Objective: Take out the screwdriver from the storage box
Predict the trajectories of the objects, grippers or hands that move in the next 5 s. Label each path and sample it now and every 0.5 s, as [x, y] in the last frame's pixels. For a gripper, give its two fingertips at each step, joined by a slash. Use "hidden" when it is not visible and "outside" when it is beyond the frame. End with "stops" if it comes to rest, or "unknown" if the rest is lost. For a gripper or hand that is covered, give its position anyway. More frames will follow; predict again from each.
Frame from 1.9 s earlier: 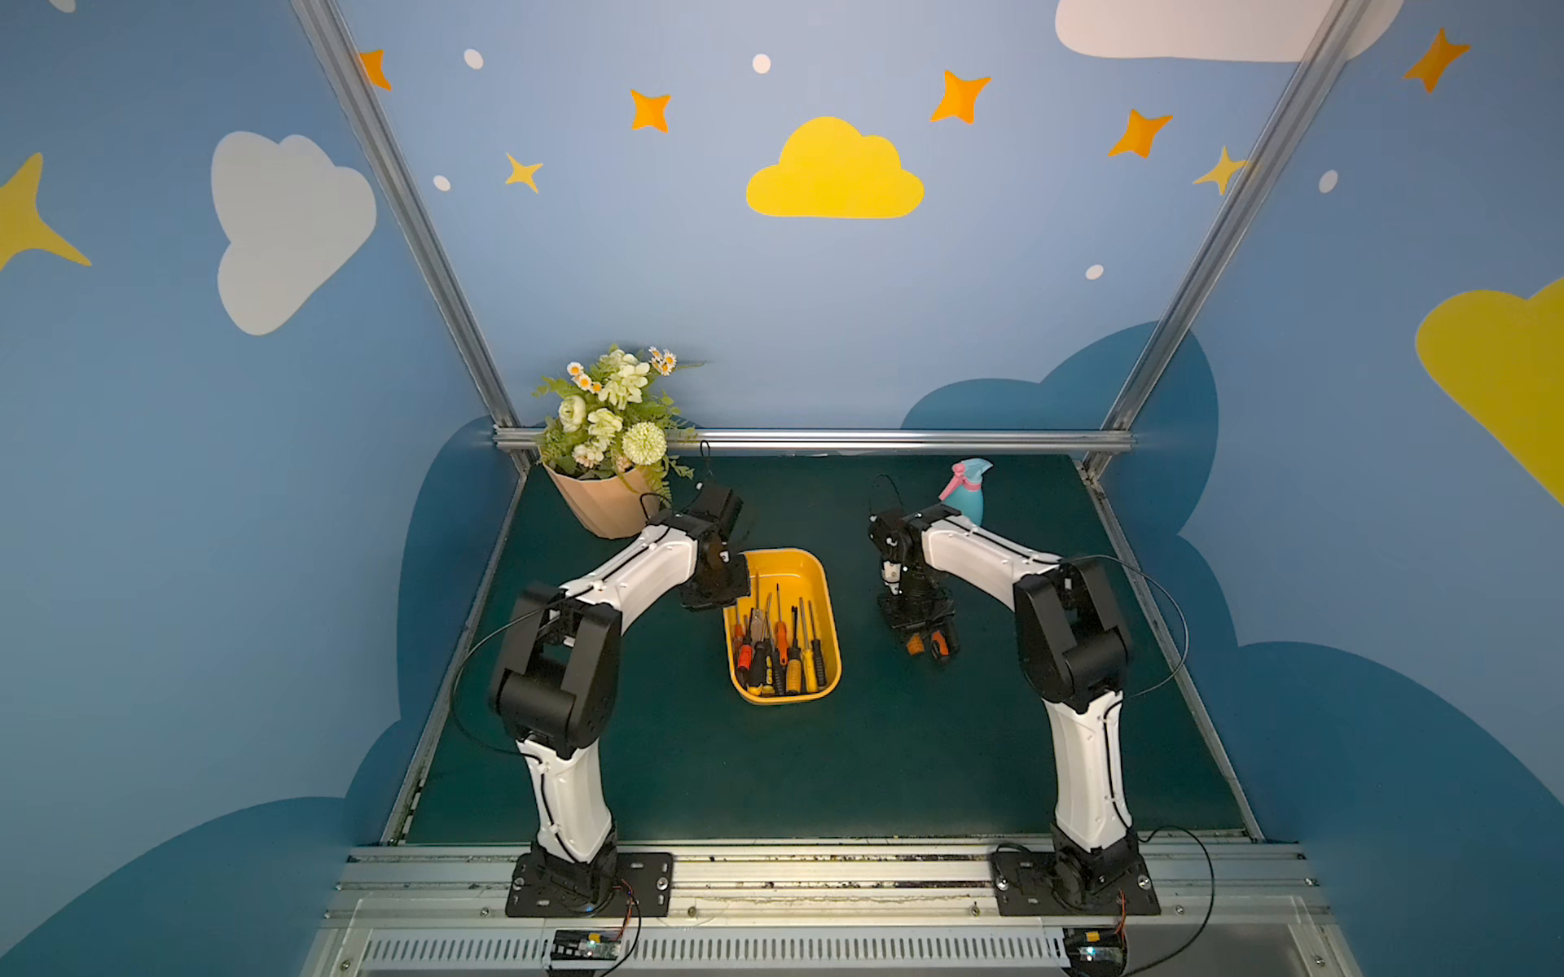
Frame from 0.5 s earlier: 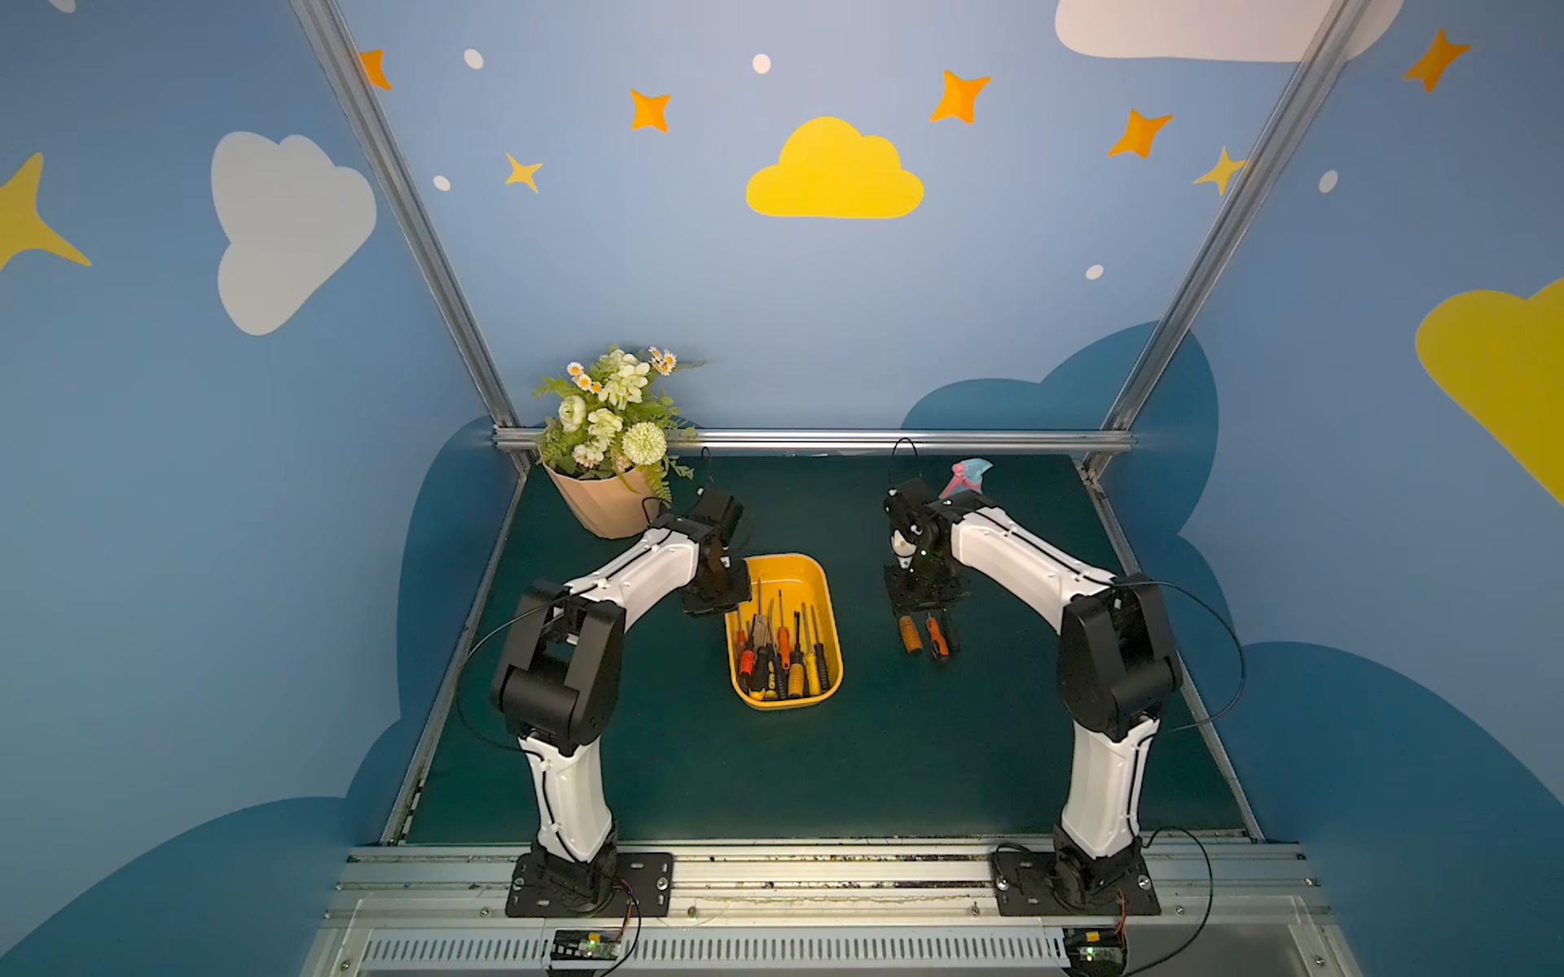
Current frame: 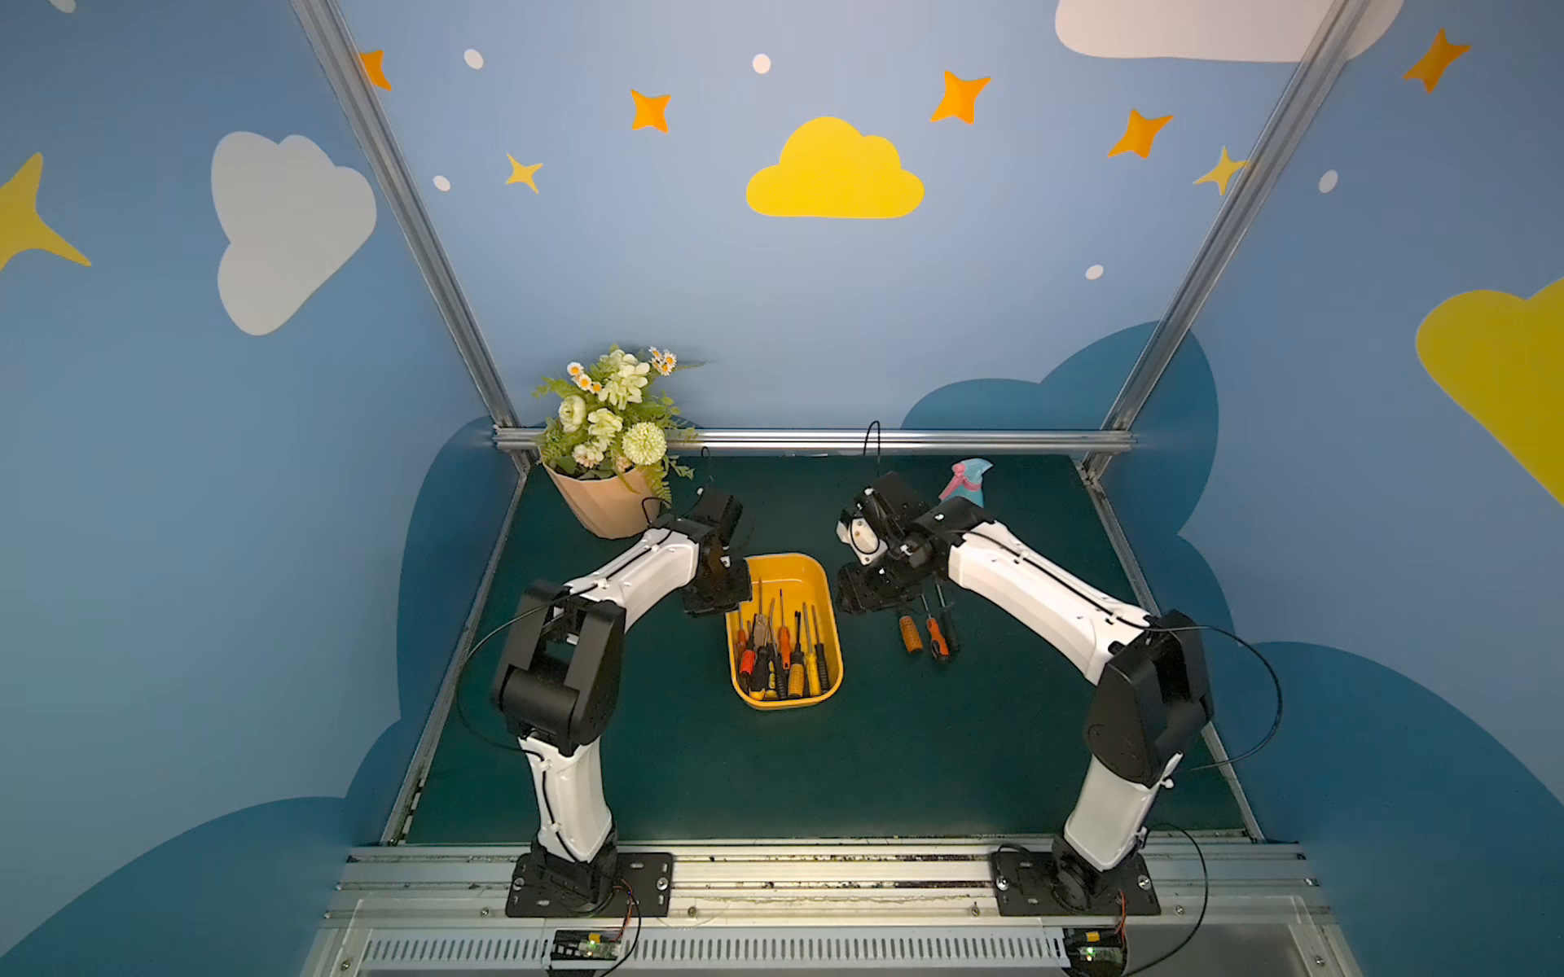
yellow-handled screwdriver: [797, 657] [798, 657] [799, 657] [801, 656] [804, 655] [807, 650] [828, 625] [867, 597] [876, 609] [886, 614] [892, 616]
right gripper: [855, 606]/[882, 606] [820, 633]/[846, 631] [797, 657]/[821, 652] [795, 663]/[815, 659] [796, 666]/[812, 663] [802, 662]/[814, 660] [824, 637]/[836, 635] [866, 611]/[879, 608] [874, 620]/[886, 617] [883, 624]/[895, 621] [886, 625]/[904, 621]

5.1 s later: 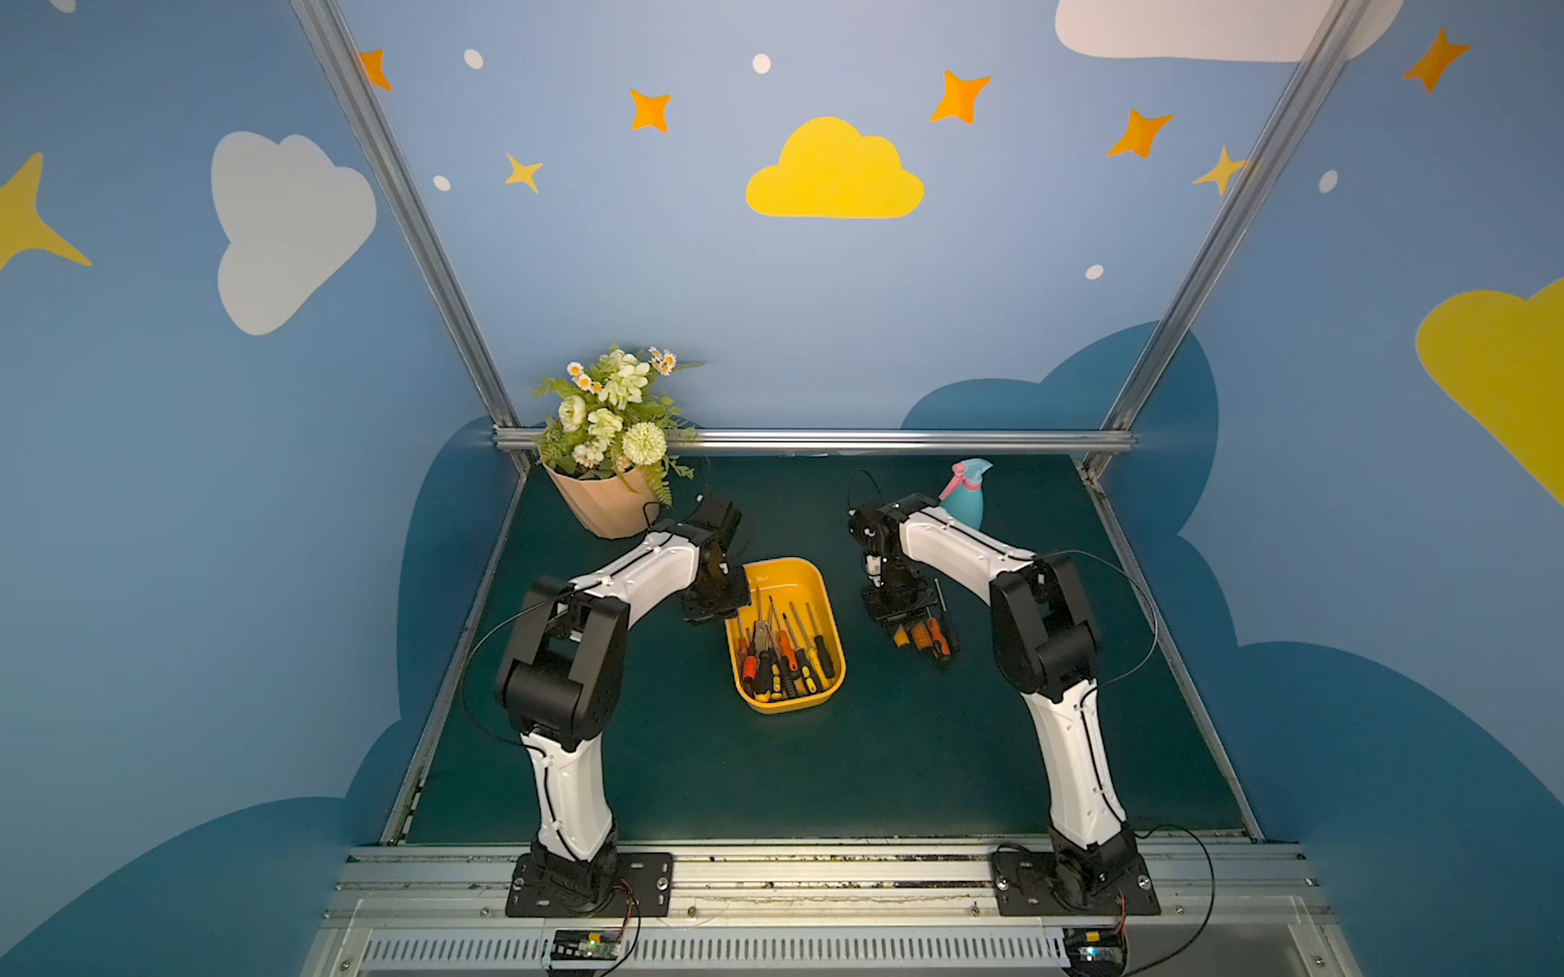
right gripper: [885, 625]/[907, 620] [882, 616]/[905, 613] [877, 609]/[902, 607] [838, 621]/[863, 618] [800, 633]/[824, 629] [786, 641]/[810, 636] [784, 645]/[808, 640] [782, 650]/[806, 645] [789, 650]/[804, 647] [789, 636]/[808, 631] [792, 637]/[812, 632]

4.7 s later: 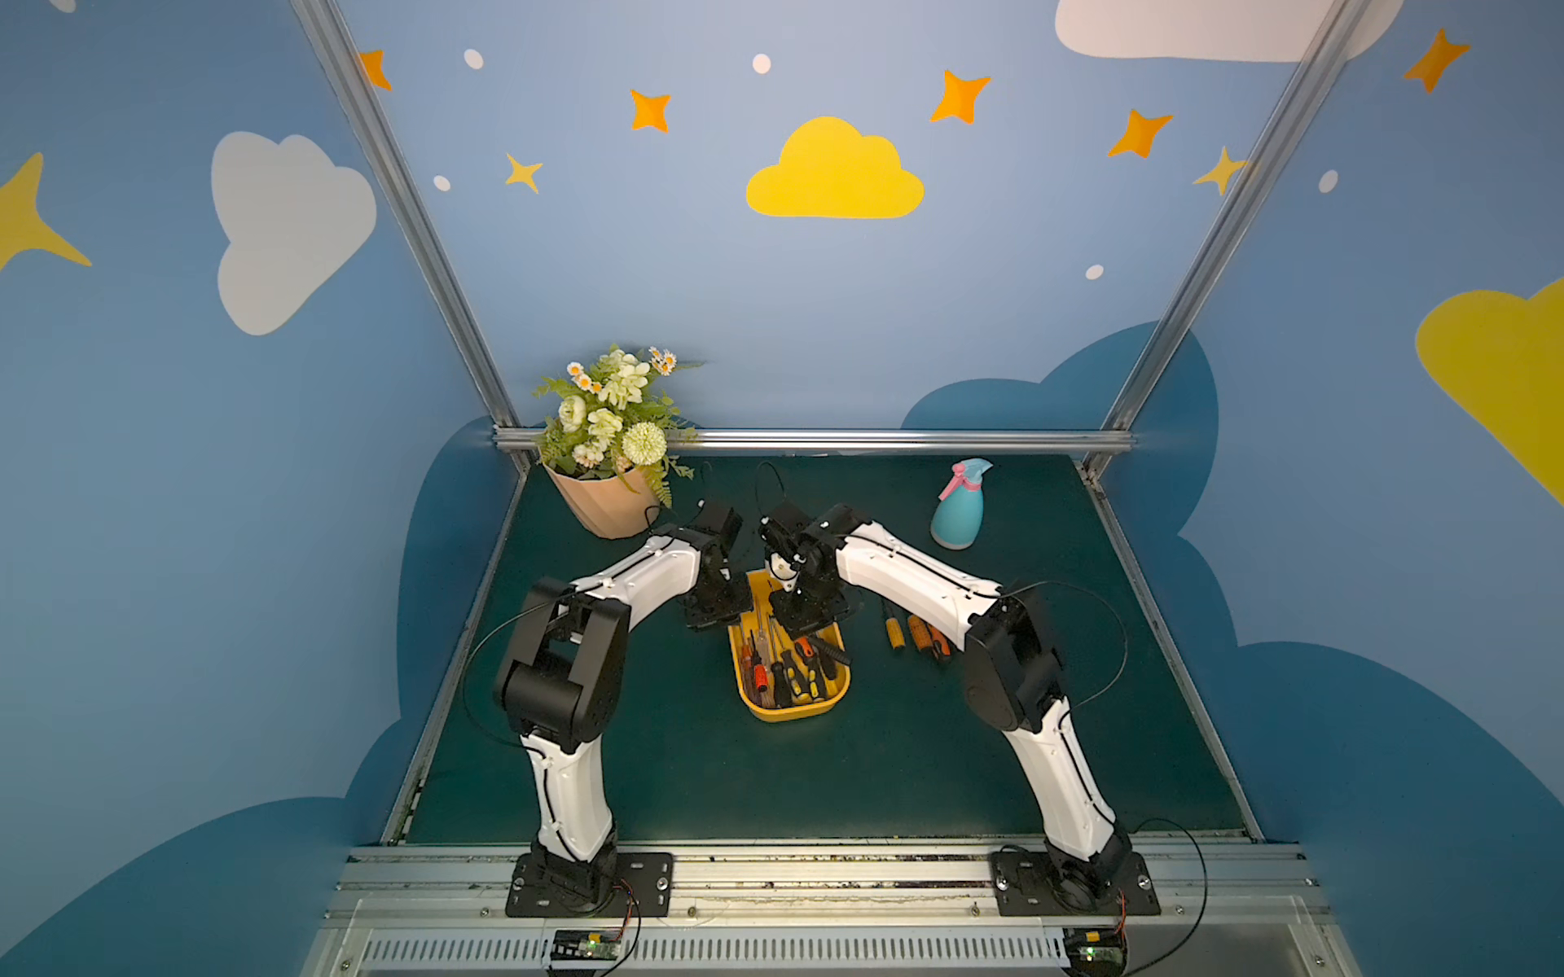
right gripper: [789, 630]/[809, 625] [793, 640]/[813, 635] [796, 650]/[818, 645] [806, 647]/[828, 642] [806, 655]/[828, 650] [804, 659]/[826, 655] stops

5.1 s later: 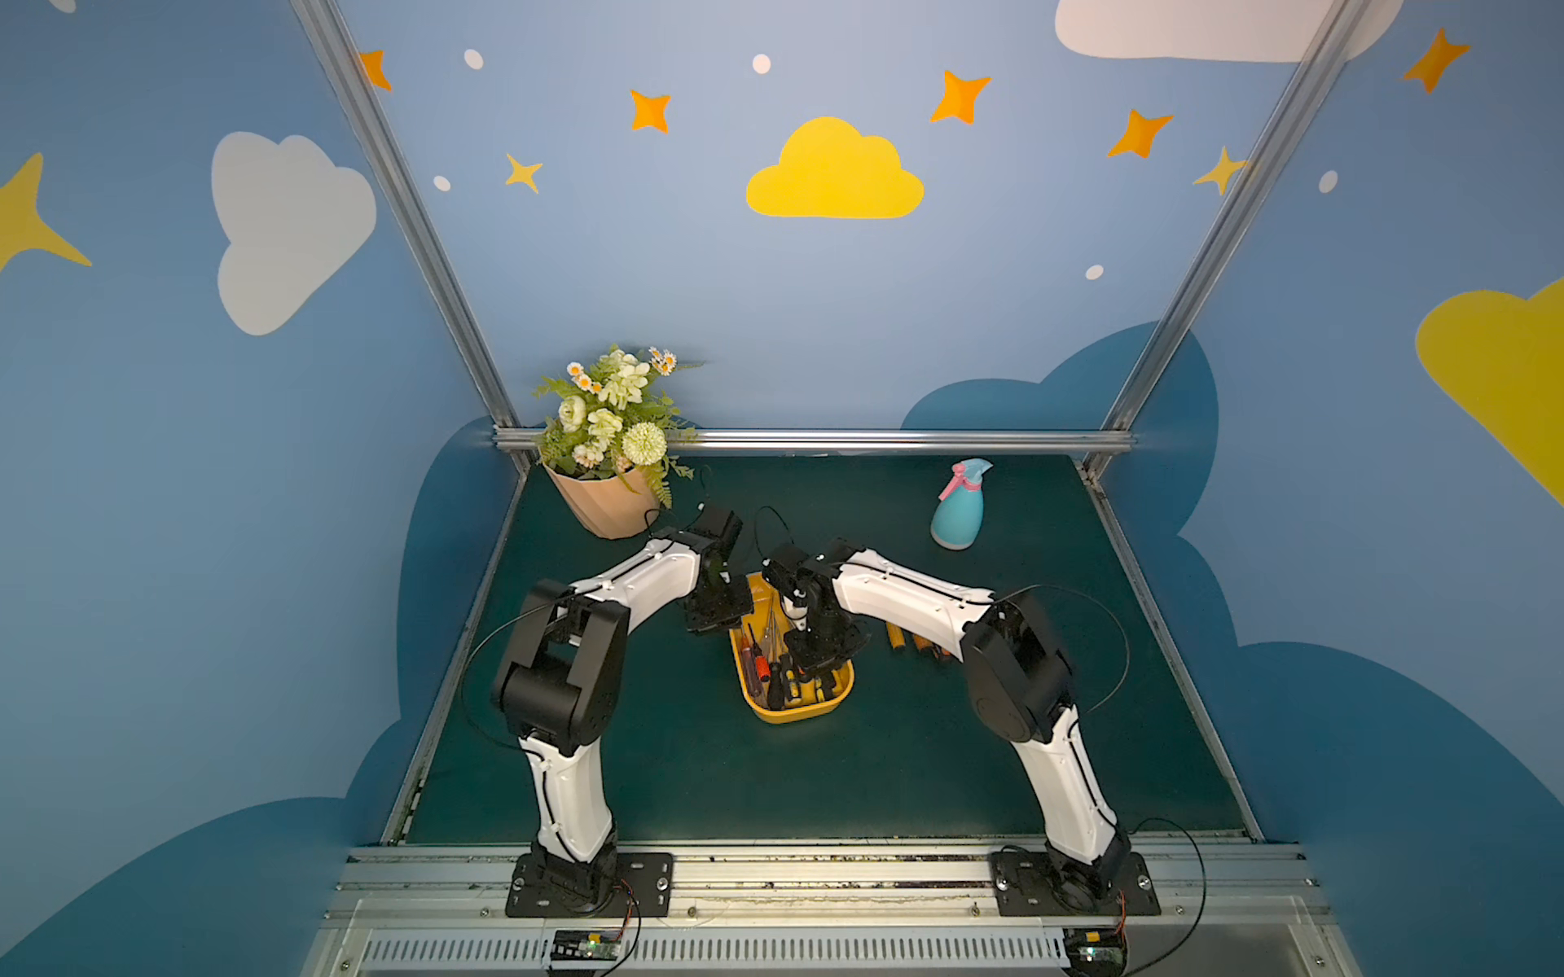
dark green-handled screwdriver: [819, 655] [821, 633] [843, 628] [866, 624] stops
right gripper: [814, 664]/[826, 662] [816, 642]/[828, 640] [838, 636]/[851, 633] [861, 629]/[873, 627] [870, 628]/[884, 625] [862, 621]/[884, 616] [830, 602]/[854, 597] [787, 642]/[811, 637] [785, 651]/[808, 646] stops

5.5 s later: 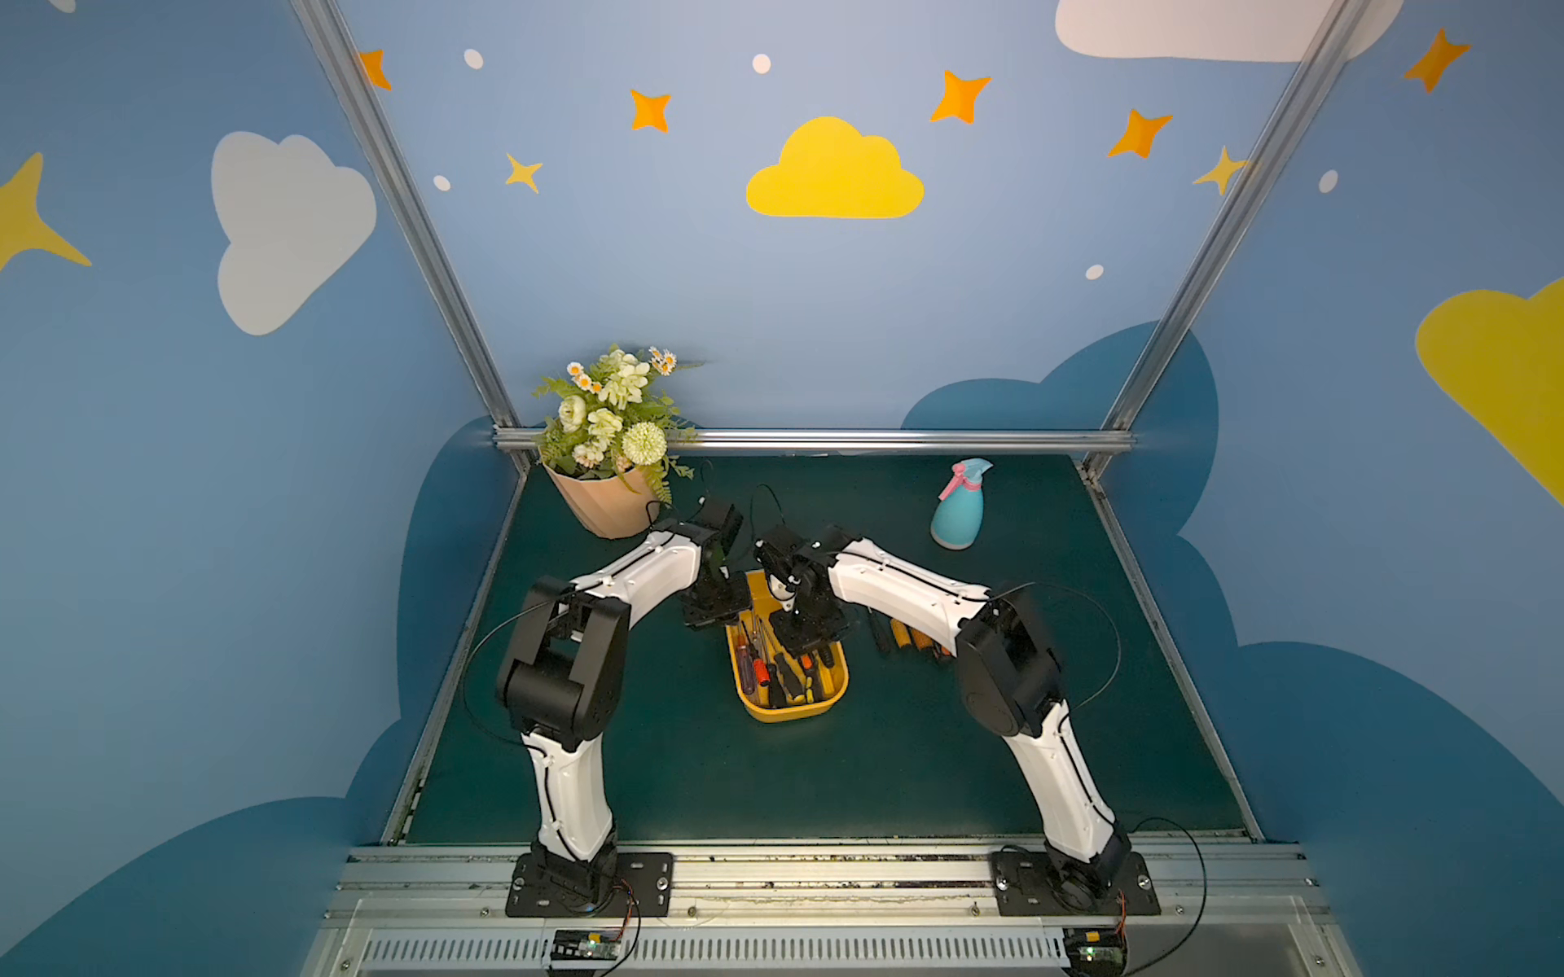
orange and black screwdriver: [799, 640] [806, 608] [843, 591] [855, 604] [856, 623] stops
right gripper: [794, 647]/[806, 645] [802, 618]/[814, 616] [840, 601]/[852, 598] [852, 613]/[864, 610] [851, 628]/[863, 625] [854, 628]/[866, 625] [857, 628]/[869, 625] [856, 616]/[879, 612] [852, 598]/[877, 593] [818, 632]/[842, 627] [801, 663]/[825, 658]

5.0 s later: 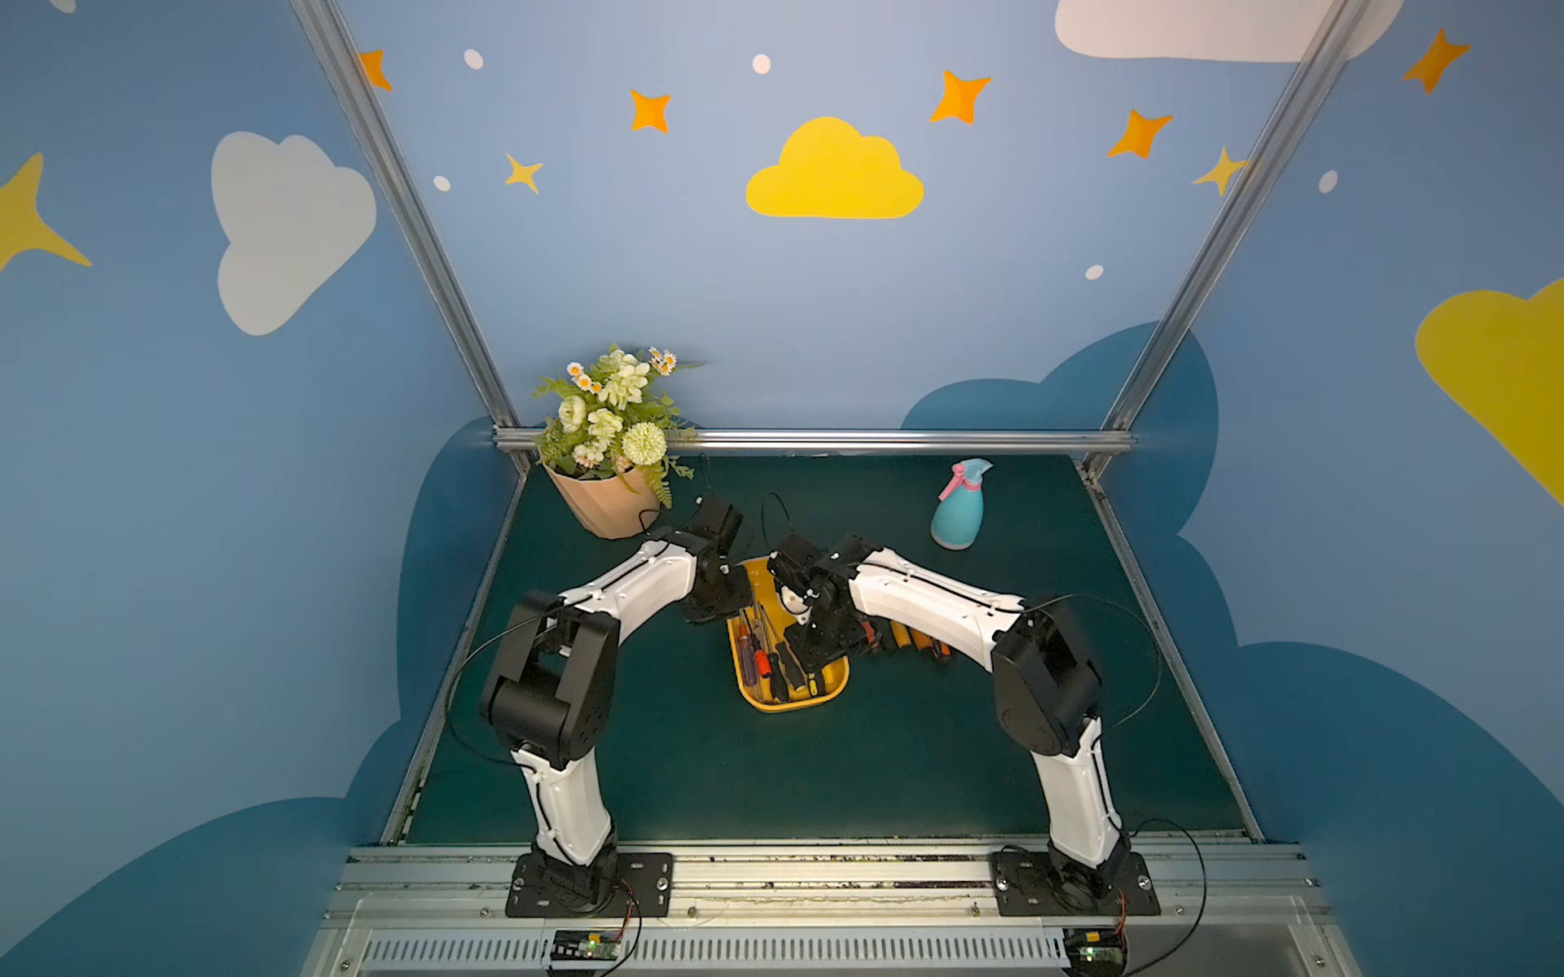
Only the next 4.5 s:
yellow storage box: [787, 633] [785, 636] [784, 637] [781, 638] [777, 640] [777, 642] [777, 642] [763, 647] stops
black and yellow screwdriver: [789, 662] [792, 663] [794, 664] [797, 661] [804, 653] [797, 636] [817, 596] [830, 603] [837, 612] [843, 621]
left gripper: [721, 618]/[733, 616] [718, 621]/[730, 619] [715, 624]/[727, 621] [713, 626]/[725, 623] [711, 628]/[723, 625] [711, 630]/[723, 628] [711, 630]/[723, 628] [697, 635]/[710, 630] stops
right gripper: [802, 662]/[826, 657] [794, 674]/[818, 669] [791, 681]/[812, 676] [796, 676]/[810, 671] [801, 665]/[814, 660] [795, 651]/[807, 646] [815, 613]/[827, 608] [830, 613]/[842, 610] [836, 621]/[848, 618] [841, 629]/[853, 626]

